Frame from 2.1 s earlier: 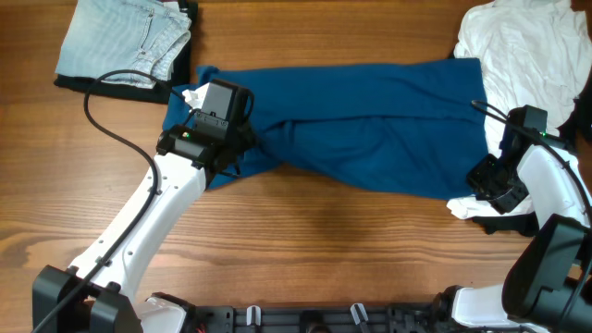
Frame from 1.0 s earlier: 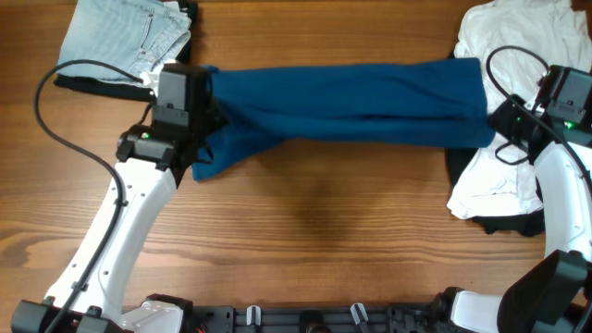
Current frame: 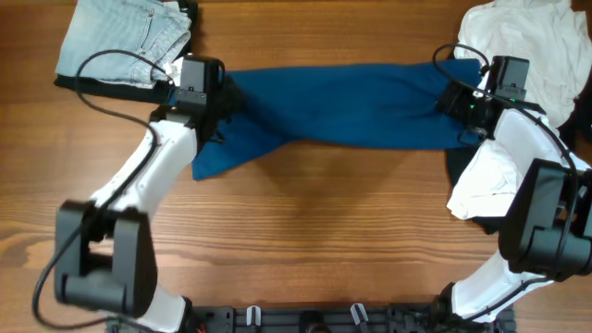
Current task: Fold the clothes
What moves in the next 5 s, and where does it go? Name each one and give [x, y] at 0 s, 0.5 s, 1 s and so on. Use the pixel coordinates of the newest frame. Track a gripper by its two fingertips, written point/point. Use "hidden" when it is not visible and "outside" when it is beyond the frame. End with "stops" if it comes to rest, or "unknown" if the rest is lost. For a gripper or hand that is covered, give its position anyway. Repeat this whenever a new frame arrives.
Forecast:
blue shirt: [331, 109] [331, 109] [331, 109] [328, 109] [326, 109] [324, 109] [314, 110] [291, 111] [288, 112] stops
robot's left gripper: [193, 109]/[231, 90] [184, 111]/[225, 91] [184, 111]/[225, 91] [184, 112]/[225, 91] [184, 111]/[225, 91] [184, 111]/[225, 91] [184, 111]/[225, 91] [184, 111]/[225, 91] [183, 120]/[224, 102] [173, 124]/[215, 105] [165, 122]/[207, 108]
robot's right gripper: [441, 101]/[477, 119] [452, 102]/[482, 118] [456, 102]/[480, 114] [463, 86]/[465, 87] [450, 88]/[452, 88] [452, 89]/[453, 90] [405, 85]/[406, 86] [343, 95]/[344, 95] [319, 87]/[354, 77] [317, 124]/[333, 121] [325, 96]/[355, 90]

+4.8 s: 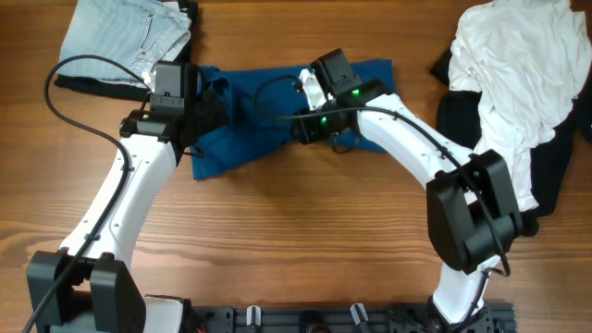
blue shirt: [287, 111] [282, 112] [282, 112] [276, 113] [267, 116] [308, 109] [311, 111] [313, 112] [314, 113] [314, 113] [319, 107]
robot's left gripper: [173, 127]/[215, 108] [147, 117]/[184, 109] [165, 116]/[191, 112] [169, 120]/[169, 120] [156, 94]/[157, 94] [302, 37]/[302, 37] [361, 66]/[366, 68] [285, 26]/[324, 27] [224, 49]/[266, 42] stops
robot's right gripper: [294, 133]/[311, 127] [348, 90]/[384, 84] [349, 90]/[386, 84] [365, 83]/[368, 82] [342, 115]/[342, 115] [342, 109]/[343, 109] [440, 43]/[440, 43] [427, 43]/[441, 48] [325, 90]/[344, 86] [327, 93]/[336, 90] [348, 72]/[348, 71]

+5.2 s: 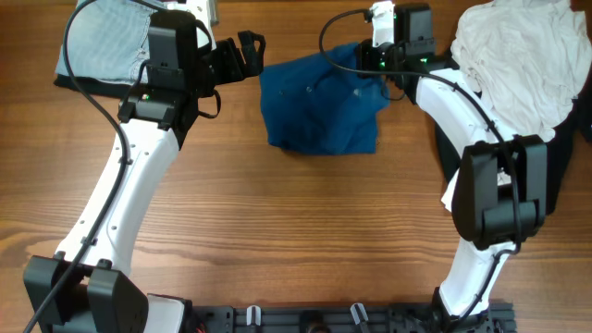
blue shirt: [323, 104] [322, 104] [320, 105] [319, 105] [337, 117] [339, 117] [327, 116] [316, 115] [316, 114] [302, 111] [273, 107]
robot's left gripper: [220, 48]/[263, 41] [220, 48]/[263, 41] [219, 51]/[262, 44] [219, 54]/[262, 46] [219, 61]/[262, 53] [301, 129]/[306, 130] [260, 124]/[262, 124] [197, 91]/[228, 103] [319, 84]/[351, 108] [273, 92]/[303, 112] [266, 76]/[302, 95]
robot's right gripper: [358, 49]/[358, 49] [360, 62]/[397, 67] [338, 123]/[359, 131] [353, 126]/[353, 127] [365, 139]/[400, 157] [425, 83]/[465, 102] [425, 83]/[465, 102] [425, 80]/[465, 99] [452, 80]/[491, 103] [452, 80]/[492, 103] [451, 85]/[490, 108]

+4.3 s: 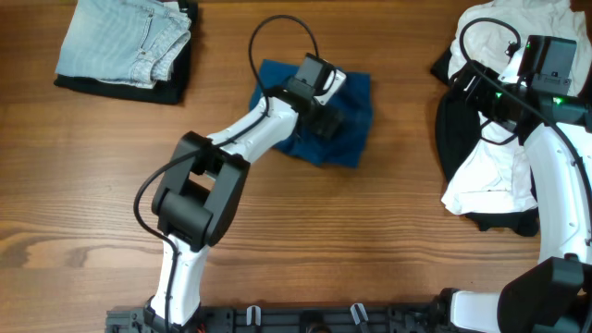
blue shirt: [314, 113] [284, 109] [255, 105] [242, 102] [228, 68] [119, 23] [51, 12] [51, 19] [95, 30] [109, 30] [110, 31]
robot's left gripper: [304, 99]/[334, 119] [237, 91]/[271, 109] [282, 94]/[318, 110] [279, 103]/[291, 107] [257, 68]/[259, 68] outside outside outside outside outside [89, 3]/outside

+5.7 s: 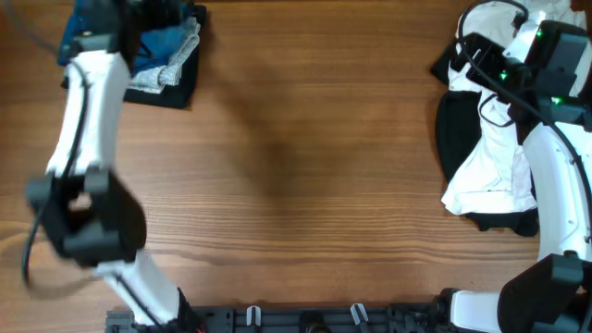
robot's left gripper: [129, 1]/outside outside [105, 12]/[169, 13] [117, 126]/[180, 130] [135, 160]/[190, 162] [130, 165]/[185, 165] [146, 176]/[195, 174] stops
robot's right gripper: [454, 43]/[493, 61] [453, 37]/[494, 51] [453, 37]/[494, 52] [452, 37]/[493, 51] [452, 37]/[493, 51] [452, 37]/[493, 51] [452, 37]/[493, 51] [452, 37]/[492, 51] [451, 37]/[492, 51] [439, 107]/[493, 109] [423, 165]/[469, 165]

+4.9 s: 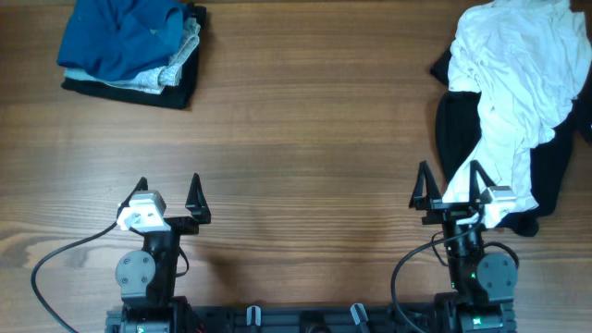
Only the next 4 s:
robot's right gripper: [425, 162]/[472, 161] [415, 172]/[464, 168] stops

